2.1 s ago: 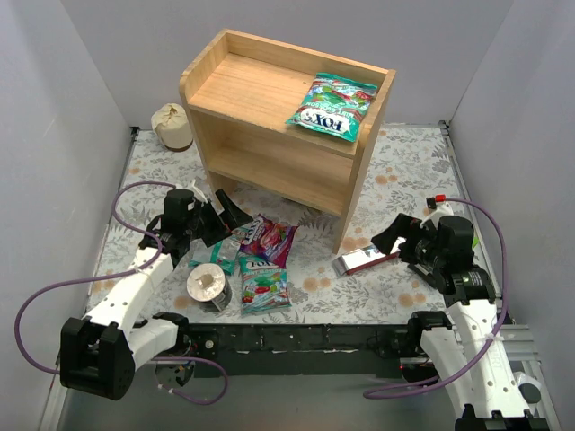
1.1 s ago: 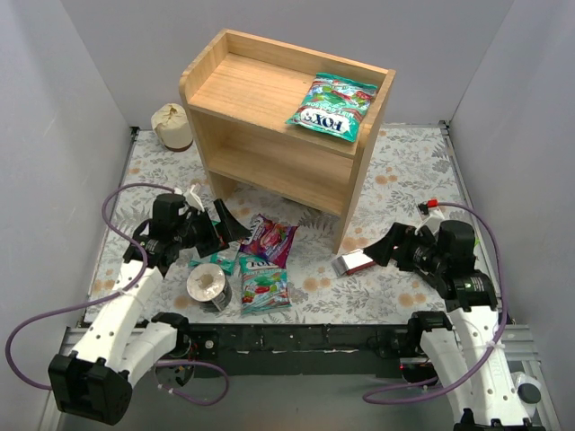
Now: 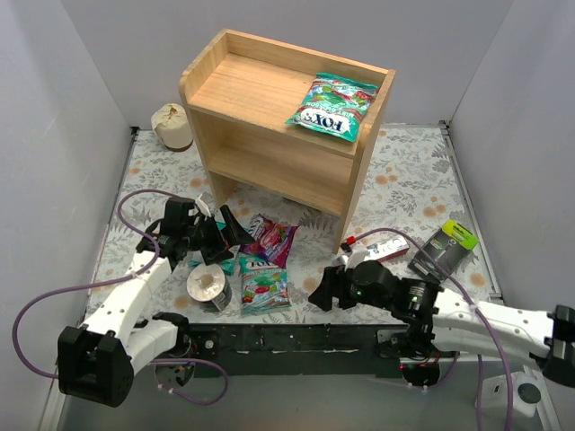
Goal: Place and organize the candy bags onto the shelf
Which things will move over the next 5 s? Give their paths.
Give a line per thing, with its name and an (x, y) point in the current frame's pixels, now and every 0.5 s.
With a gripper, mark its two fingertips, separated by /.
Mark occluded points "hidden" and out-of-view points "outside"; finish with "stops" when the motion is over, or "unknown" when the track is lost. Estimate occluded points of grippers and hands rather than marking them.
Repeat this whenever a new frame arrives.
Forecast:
teal Fox's candy bag: (264, 285) (264, 284) (263, 284) (271, 276) (283, 264) (284, 248) (267, 251) (265, 249) (260, 217) (256, 153) (253, 89)
robot's left gripper: (234, 255)/(255, 240) (228, 244)/(250, 232) (225, 247)/(248, 234) (224, 246)/(247, 234) (231, 247)/(251, 237) (245, 255)/(259, 246) (254, 250)/(260, 243) (257, 245)/(257, 244) (251, 220)/(252, 220) (248, 141)/(250, 142) (242, 83)/(244, 83)
robot's right gripper: (310, 296)/(329, 291) (288, 291)/(310, 286) (267, 292)/(286, 287) (275, 293)/(275, 293) (291, 270)/(291, 270) (292, 257)/(292, 257) (276, 259)/(276, 259) (277, 257)/(277, 257) (286, 265)/(299, 258) (301, 277)/(316, 271) (307, 291)/(320, 287)

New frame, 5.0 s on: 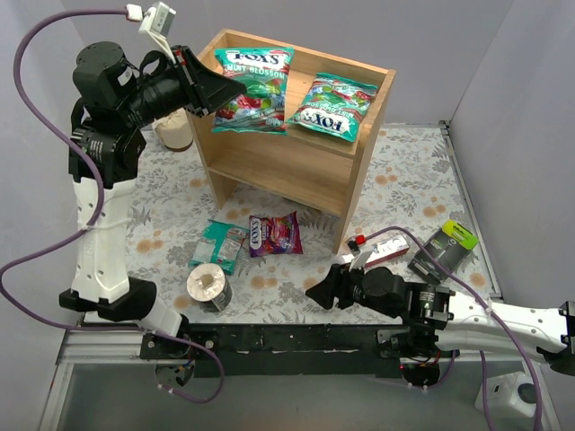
teal Fox's candy bag: (253, 90) (249, 84) (264, 91) (271, 95) (273, 96) (273, 96) (277, 97) (282, 97) (281, 96) stops
robot's left gripper: (242, 84)/(244, 85) (236, 73)/(237, 73) (254, 83)/(255, 83) (259, 80)/(277, 83) (232, 74)/(260, 74) (233, 75)/(258, 77) (260, 87)/(274, 89) (274, 86)/(290, 88) (259, 78)/(291, 83) (189, 98)/(226, 97) (214, 217)/(240, 206)
robot's right gripper: (307, 291)/(320, 286) (309, 294)/(322, 291) (305, 297)/(319, 293) (306, 299)/(319, 296) (306, 299)/(319, 297) (306, 299)/(318, 297) (307, 300)/(318, 298) (309, 300)/(320, 299) (308, 300)/(321, 298) (308, 292)/(328, 289) (310, 289)/(331, 284)

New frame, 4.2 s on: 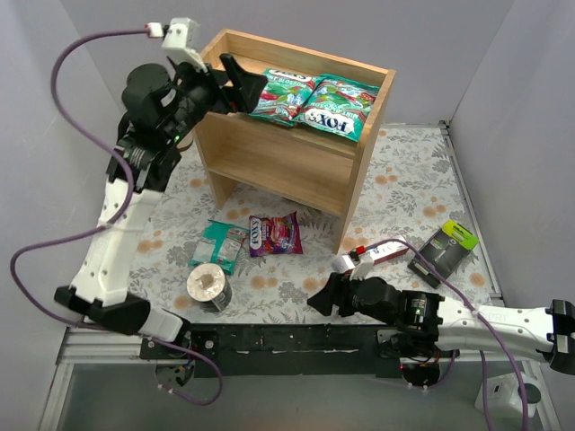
purple candy bag: (275, 235) (275, 235) (275, 235) (275, 235) (275, 235) (275, 235) (278, 230) (280, 226) (281, 224) (285, 221) (277, 218)
robot's left gripper: (231, 73)/(267, 77) (183, 154)/(215, 148) (230, 240)/(251, 224) (252, 243)/(269, 219) (263, 264)/(289, 246) (253, 265)/(280, 249) (267, 254)/(291, 237) (277, 248)/(290, 238) (252, 246)/(273, 227) (255, 233)/(263, 225) (260, 231)/(261, 231)
robot's right gripper: (308, 300)/(326, 297) (308, 290)/(328, 285) (313, 288)/(334, 284) (325, 285)/(346, 285) (330, 283)/(350, 285) (335, 287)/(355, 289) (337, 288)/(357, 290) stops

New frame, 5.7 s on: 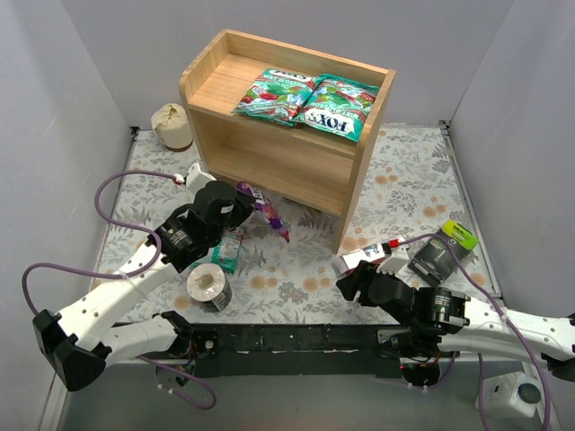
purple candy bag: (263, 210) (239, 200) (206, 159) (203, 112) (220, 80) (208, 72) (217, 69) (220, 71) (220, 71) (222, 71) (229, 70)
robot's left gripper: (251, 197)/(252, 197) (231, 192)/(232, 191) (196, 141)/(197, 140) (197, 80)/(198, 80) (213, 47)/(214, 47) (186, 35)/(187, 35) (223, 40)/(226, 39) (237, 46)/(243, 45) (200, 36)/(226, 24) (201, 45)/(225, 34) (223, 49)/(243, 43)

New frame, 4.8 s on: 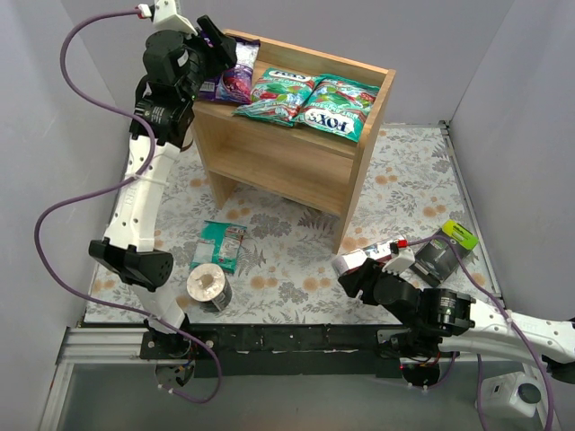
purple candy bag: (226, 70) (233, 70) (237, 72) stops
robot's left gripper: (215, 49)/(235, 41) (228, 53)/(248, 48) (235, 60)/(248, 57) (228, 61)/(254, 57) (205, 38)/(245, 31) (165, 92)/(203, 83) (197, 185)/(230, 173) (191, 190)/(223, 177) (185, 197)/(217, 188) (189, 197)/(221, 192) (182, 198)/(213, 190)
robot's right gripper: (340, 278)/(357, 282) (341, 280)/(358, 283) (341, 280)/(358, 283) (341, 281)/(358, 284) (339, 281)/(359, 285) (321, 282)/(346, 281) (280, 270)/(303, 265) (232, 263)/(253, 259) (217, 261)/(236, 258) (226, 257)/(226, 257) (228, 247)/(228, 247)

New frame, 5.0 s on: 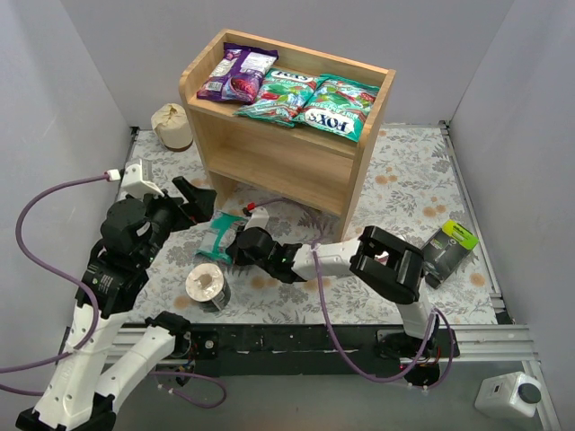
teal candy bag with white label: (223, 237) (217, 221) (224, 191) (252, 162) (245, 161) (241, 160) (243, 158) (246, 159) (247, 159) (250, 157) (243, 156)
robot's left gripper: (182, 198)/(214, 190) (173, 198)/(204, 187) (169, 198)/(200, 187) (170, 199)/(200, 188) (170, 201)/(201, 189) (172, 202)/(202, 191) (176, 203)/(206, 191) (184, 203)/(214, 188) (211, 188)/(238, 171) (229, 176)/(239, 169) (227, 171)/(228, 171)
robot's right gripper: (229, 248)/(229, 248) (216, 236)/(216, 236) (222, 209)/(222, 209) (247, 178)/(247, 178) (246, 171)/(246, 171) (250, 174)/(253, 174) (249, 175)/(267, 174) (248, 188)/(269, 184) (268, 226)/(286, 219) (310, 245)/(324, 240) (312, 247)/(325, 243)

